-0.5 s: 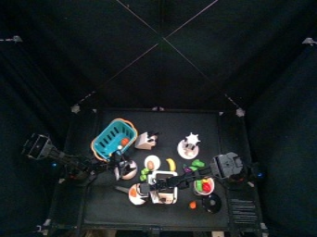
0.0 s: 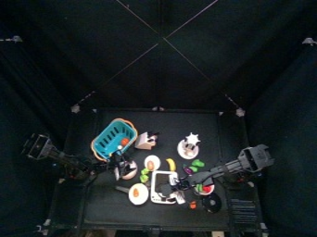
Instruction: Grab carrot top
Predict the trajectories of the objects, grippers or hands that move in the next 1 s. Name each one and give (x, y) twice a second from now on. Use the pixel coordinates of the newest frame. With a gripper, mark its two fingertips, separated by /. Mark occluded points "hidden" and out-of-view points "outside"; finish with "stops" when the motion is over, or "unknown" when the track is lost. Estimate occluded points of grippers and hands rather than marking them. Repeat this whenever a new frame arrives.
right gripper: (184, 202)/(182, 197) (198, 207)/(194, 185) (202, 211)/(199, 188)

